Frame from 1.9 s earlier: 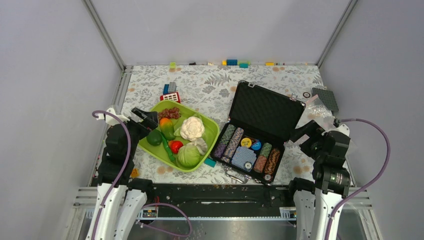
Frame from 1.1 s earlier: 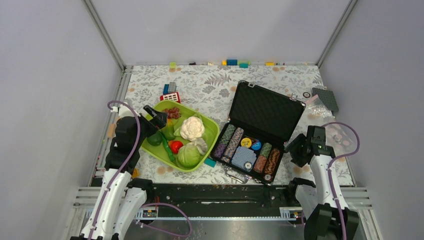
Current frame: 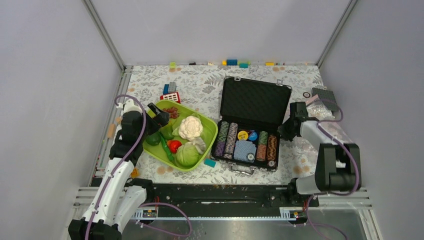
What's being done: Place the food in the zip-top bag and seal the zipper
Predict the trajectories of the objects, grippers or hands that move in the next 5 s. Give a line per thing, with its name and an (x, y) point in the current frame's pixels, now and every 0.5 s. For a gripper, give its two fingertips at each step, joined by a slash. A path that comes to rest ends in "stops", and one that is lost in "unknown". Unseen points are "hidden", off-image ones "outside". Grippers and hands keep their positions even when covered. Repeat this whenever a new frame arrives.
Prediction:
black poker chip case: (251, 124) (247, 97) (244, 81) (243, 77) stops
robot's left gripper: (153, 123)/(168, 114) (153, 123)/(169, 113) (157, 121)/(172, 111) (164, 123)/(180, 117) (162, 124)/(178, 117) (164, 123)/(179, 116) (162, 123)/(177, 115) (160, 122)/(176, 114) stops
robot's right gripper: (278, 135)/(280, 136) (273, 104)/(274, 106) (268, 87)/(270, 89) (276, 75)/(287, 88) (291, 106)/(303, 119) (286, 103)/(300, 113) (287, 109)/(303, 116) (297, 91)/(314, 95) (306, 98)/(323, 100) (310, 102)/(323, 103) (315, 105)/(318, 106)

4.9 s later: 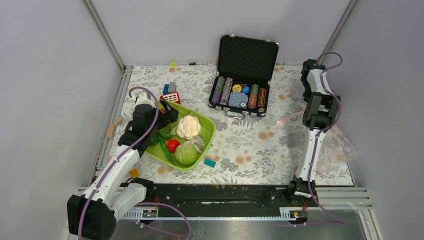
clear zip-top bag: (319, 138) (317, 138) (303, 140) (281, 146) (275, 151) (273, 151) (265, 144) (261, 141) (263, 139) stops
robot's left gripper: (161, 119)/(177, 111) (160, 118)/(176, 111) (165, 118)/(179, 111) (201, 132)/(212, 134) (231, 144)/(248, 150) (240, 144)/(253, 150) (242, 144)/(250, 148) (248, 145)/(248, 146) stops
robot's right gripper: (314, 105)/(319, 106) (318, 105)/(318, 105) (289, 98)/(289, 98) (252, 126)/(252, 126) (254, 123)/(254, 123) (255, 121)/(255, 121) (254, 122)/(254, 122) (249, 121)/(253, 121) (250, 137)/(266, 133) (247, 161)/(260, 153) (249, 160)/(263, 154)

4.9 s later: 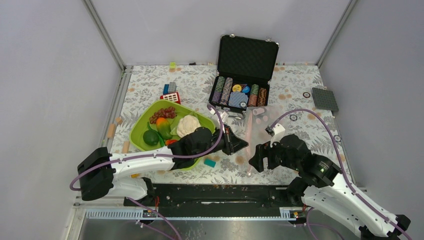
clear zip-top bag: (264, 137) (260, 135) (256, 133) (257, 133) (270, 138) stops
green cabbage: hidden hidden hidden hidden (186, 154) (186, 154) (186, 154) (186, 154) (187, 153) (200, 145) (214, 137)
robot's left gripper: (248, 143)/(248, 143) (246, 141)/(247, 141) (246, 141)/(246, 141) (242, 140)/(243, 140) (241, 136)/(241, 136) (232, 142)/(248, 148) (220, 140)/(237, 144) (172, 149)/(191, 143) (180, 151)/(191, 148) (184, 145)/(187, 144) (207, 133)/(211, 134)
robot's right gripper: (249, 161)/(263, 154) (244, 151)/(257, 147) (250, 142)/(261, 141) (266, 134)/(266, 134) (285, 137)/(285, 137) (276, 142)/(276, 142) (265, 138)/(265, 138) stops

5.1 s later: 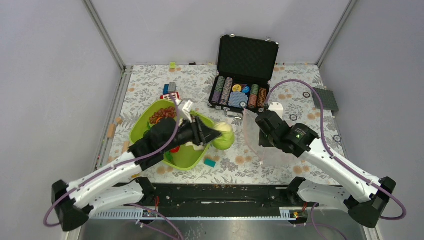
clear zip-top bag: (270, 140) (268, 141) (264, 142) stops
green cabbage: (223, 136) (239, 135) (244, 136) hidden hidden (271, 149) stops
robot's left gripper: (216, 132)/(220, 133) (241, 131)/(246, 132) (237, 131)/(244, 133) (238, 134)/(253, 142) (219, 127)/(233, 136) (181, 122)/(200, 120) (178, 126)/(196, 124) (178, 121)/(195, 126) (185, 114)/(198, 124) (184, 115)/(196, 123) (190, 120)/(191, 121)
robot's right gripper: (262, 138)/(262, 138) (259, 137)/(259, 137) (256, 139)/(256, 139) (254, 137)/(254, 137) (264, 134)/(264, 134) (258, 131)/(258, 131) (259, 131)/(259, 131) stops

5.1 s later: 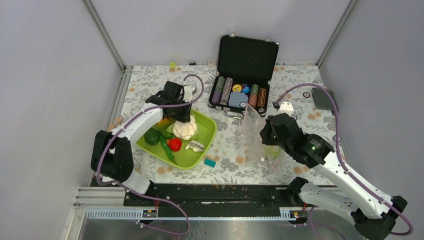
clear zip-top bag: (264, 140) (262, 141) (260, 141) (259, 142) (258, 143) (255, 144) (253, 145) (253, 145) (253, 145) (247, 142) (242, 139)
green cabbage: (272, 150) (270, 150) (269, 149) (267, 151) (266, 153) (265, 153) (265, 154) (265, 154) (265, 154) (254, 152) (241, 149)
white cauliflower: (184, 127) (183, 115) (217, 112) (231, 121) (241, 129) (242, 133) (240, 140) (241, 141) (242, 142) (239, 141) (236, 139)
grey-white oyster mushroom: (195, 146) (201, 135) (201, 137) (201, 137) (201, 137) (201, 137) hidden hidden hidden hidden (201, 137)
robot's left gripper: (187, 119)/(189, 120) (179, 106)/(182, 106) (209, 104)/(211, 104) (237, 111)/(237, 111) (237, 121)/(239, 121) (238, 124)/(242, 125) (238, 134)/(243, 137) (229, 132)/(246, 142) (215, 136)/(229, 141) (225, 142)/(225, 142) (230, 128)/(231, 128)
robot's right gripper: (261, 132)/(261, 132) (259, 134)/(259, 134) (253, 134)/(253, 134) (249, 131)/(249, 131) (251, 133)/(251, 133) (253, 136)/(253, 136) (252, 131)/(252, 131) (254, 129)/(254, 129) (254, 128)/(254, 128) (254, 130)/(254, 130) (256, 136)/(256, 136)

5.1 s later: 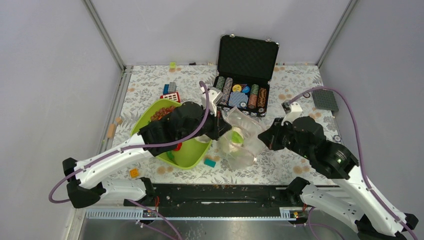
clear zip-top bag: (242, 139) (250, 141) (251, 141) (248, 140) (248, 140) (248, 140) (248, 140) (248, 140) (249, 142) stops
green cabbage: (238, 148) (247, 154) (251, 156) stops
white cauliflower: (233, 139) (246, 138) (249, 137) (246, 135) (246, 135) (246, 135) (246, 135) (245, 136) (247, 139) stops
grey-white oyster mushroom: (201, 137) (201, 137) (201, 137) (201, 137) (201, 137) (201, 137) (205, 132) (215, 119) (237, 125) (247, 137) (242, 142)
robot's left gripper: (231, 126)/(231, 126) (227, 119)/(237, 123) (195, 121)/(215, 125) (179, 133)/(198, 130) (187, 141)/(205, 138) (193, 141)/(202, 139) (195, 136)/(196, 135) (200, 108)/(202, 108) (244, 126)/(245, 128) (241, 126)/(252, 139) (223, 120)/(240, 137)
robot's right gripper: (259, 135)/(259, 135) (277, 131)/(277, 131) (263, 125)/(263, 125) (259, 125)/(259, 125) (259, 125)/(259, 125) stops

